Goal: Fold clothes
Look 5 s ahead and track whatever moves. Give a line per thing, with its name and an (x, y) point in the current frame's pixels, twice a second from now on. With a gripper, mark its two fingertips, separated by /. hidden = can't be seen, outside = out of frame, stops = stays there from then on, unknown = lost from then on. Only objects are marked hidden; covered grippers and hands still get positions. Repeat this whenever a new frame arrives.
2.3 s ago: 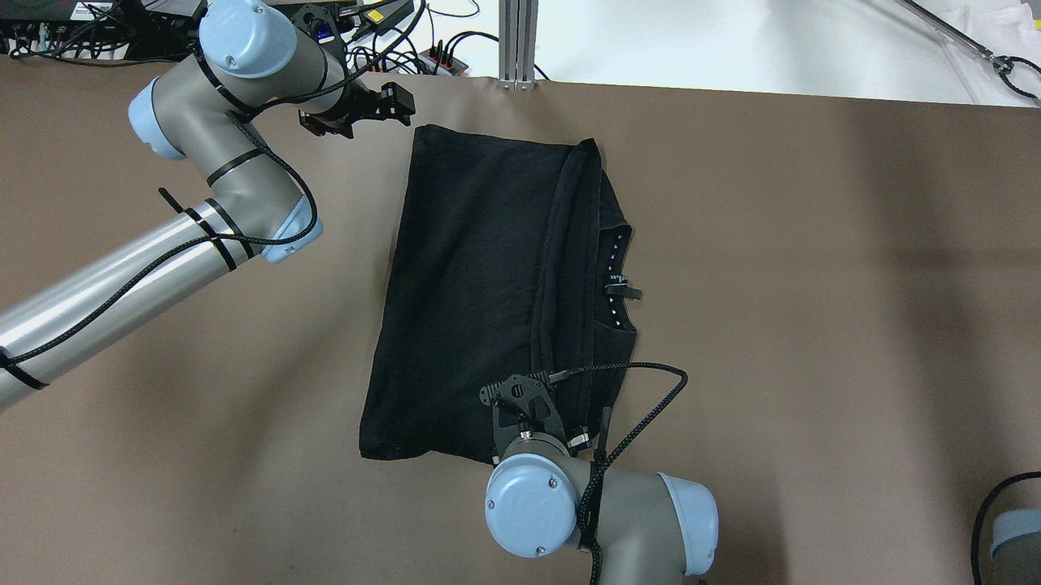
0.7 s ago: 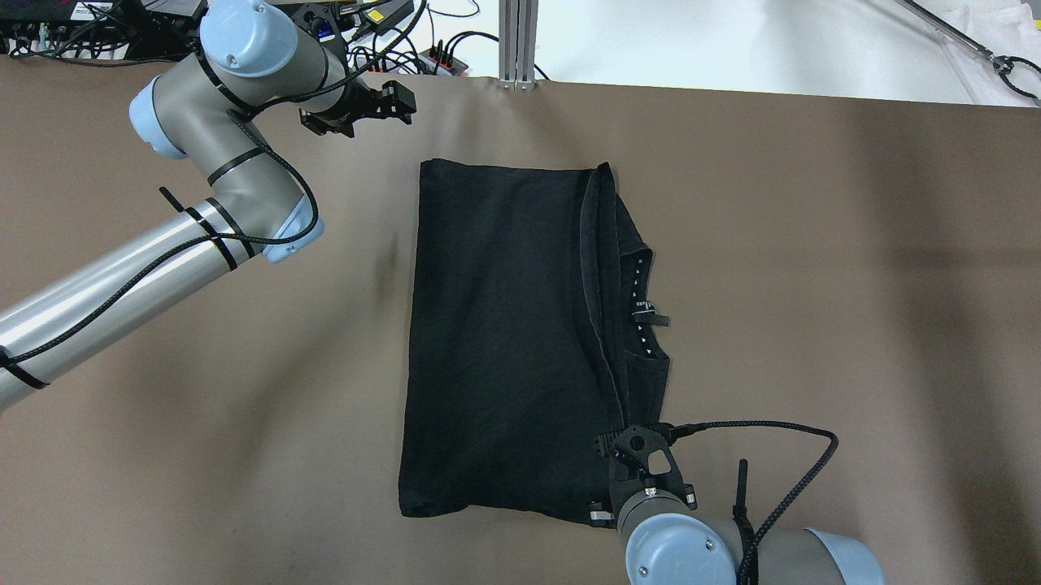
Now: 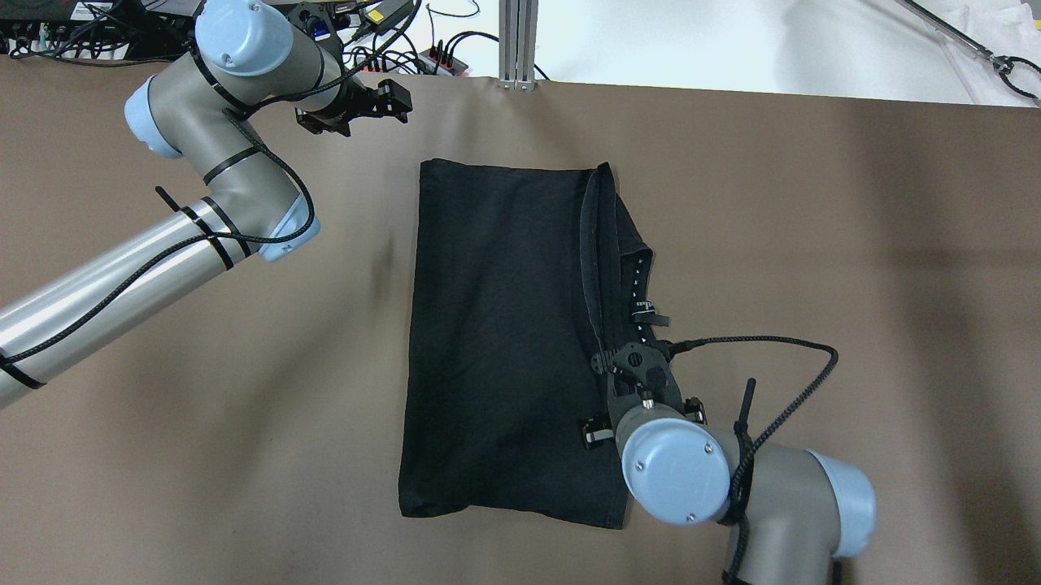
robot's right gripper: (605, 423)/(666, 410) (585, 349)/(640, 339) (620, 310)/(673, 298) (622, 275)/(675, 263) (605, 246)/(657, 239) (620, 239)/(672, 236) (605, 310)/(661, 328) (609, 421)/(651, 457) (600, 490)/(632, 523) (607, 493)/(636, 522) (612, 476)/(636, 500)

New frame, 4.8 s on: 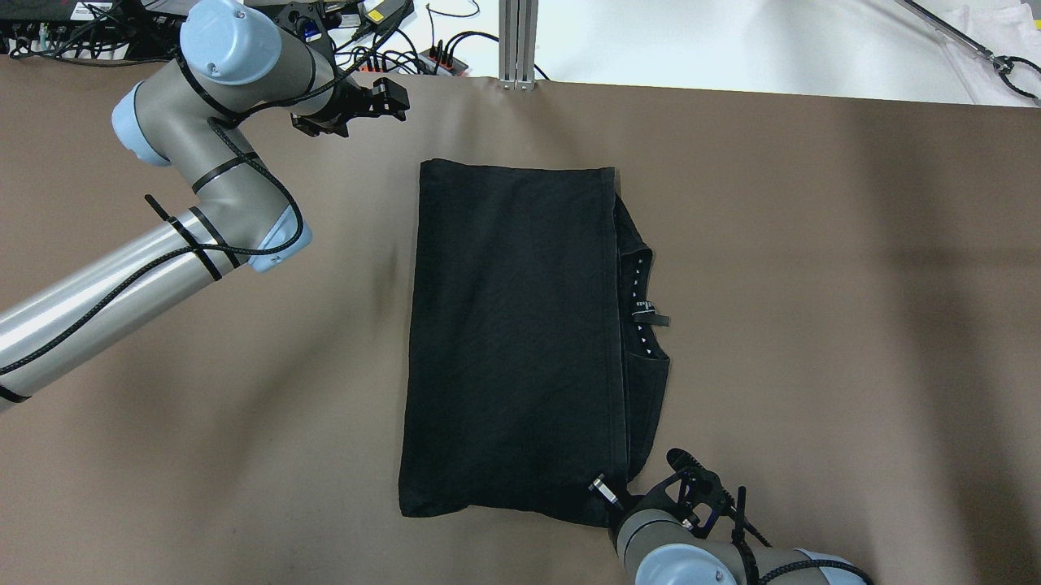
black T-shirt: (524, 345) (524, 345) (524, 345) (522, 346) (521, 363) (520, 364) (520, 364) (520, 364) (520, 364) (512, 373) (508, 362)
robot's left gripper: (349, 130)/(401, 115) (349, 130)/(401, 115) (350, 131)/(403, 115) (351, 130)/(403, 115) (335, 191)/(386, 170) (331, 360)/(377, 327) (371, 480)/(409, 453) (376, 506)/(410, 482) (387, 500)/(403, 489) (378, 498)/(378, 498) (381, 446)/(381, 446)
robot's right gripper: (610, 488)/(635, 513) (614, 467)/(635, 487) (616, 468)/(634, 486) (614, 479)/(615, 480) (606, 504)/(607, 505) (607, 507)/(608, 508) (602, 506)/(604, 507) (603, 504)/(605, 505) (605, 501)/(606, 503) (598, 499)/(599, 500) (605, 442)/(606, 443)

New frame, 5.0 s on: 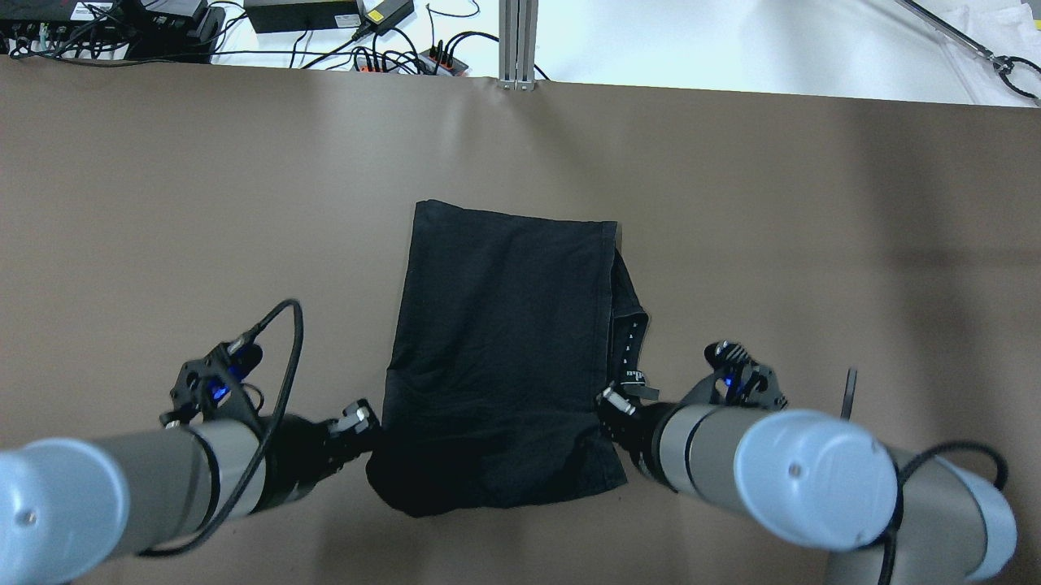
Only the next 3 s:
black T-shirt: (507, 361) (519, 308) (516, 287) (516, 282) stops
robot's left gripper: (383, 436)/(383, 436) (395, 270)/(395, 270) (407, 177)/(407, 176) (396, 150)/(422, 131) (359, 131)/(408, 109) (156, 45)/(216, 63) outside
robot's right gripper: (608, 432)/(609, 433) (613, 293)/(614, 294) (604, 230)/(605, 231) (600, 181)/(630, 203) (627, 166)/(676, 189) (800, 157)/(858, 150) (1003, 155)/outside

